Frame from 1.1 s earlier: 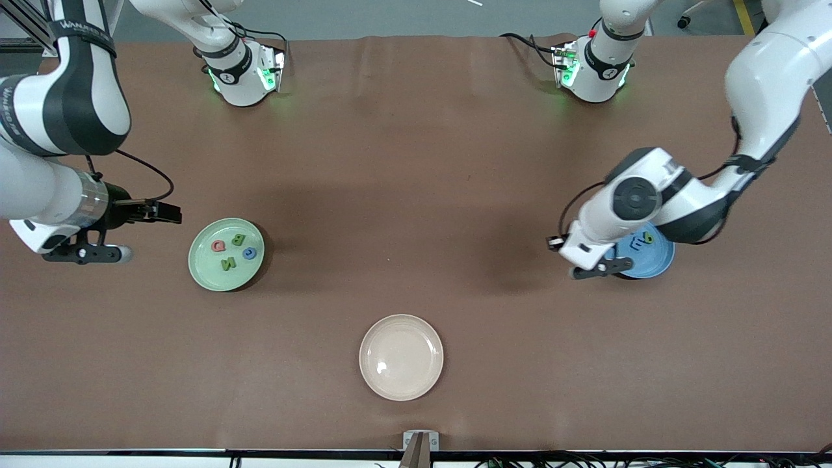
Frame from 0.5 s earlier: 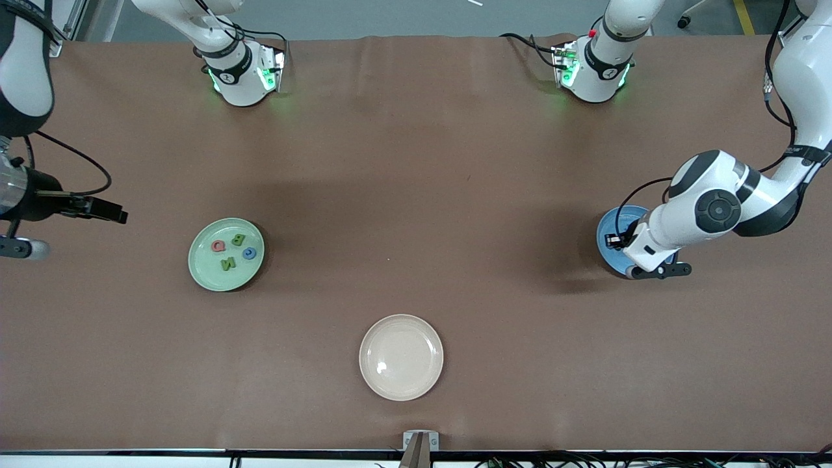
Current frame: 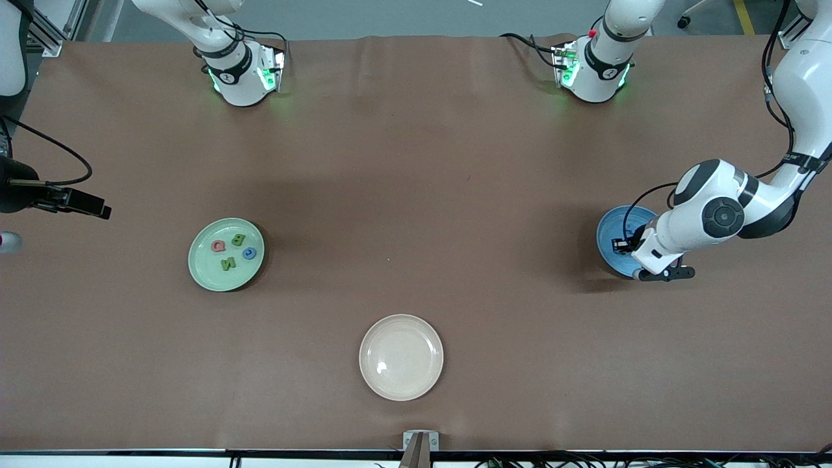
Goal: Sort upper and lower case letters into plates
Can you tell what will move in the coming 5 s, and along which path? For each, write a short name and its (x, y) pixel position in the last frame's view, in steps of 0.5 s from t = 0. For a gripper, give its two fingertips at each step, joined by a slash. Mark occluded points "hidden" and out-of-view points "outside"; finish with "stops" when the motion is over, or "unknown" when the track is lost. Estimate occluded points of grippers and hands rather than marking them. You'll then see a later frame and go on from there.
robot's left gripper: (616, 247)/(627, 246) (608, 250)/(626, 249) (612, 255)/(645, 252) (634, 239)/(666, 238) (635, 218)/(672, 216) (680, 204)/(722, 198) (751, 185)/(801, 178) stops
robot's right gripper: (61, 208)/(108, 214) (67, 209)/(114, 214) (70, 204)/(117, 209) (64, 201)/(111, 206) (63, 200)/(110, 205) (54, 174)/(103, 179) (43, 158)/(93, 163) (37, 153)/(87, 157) stops

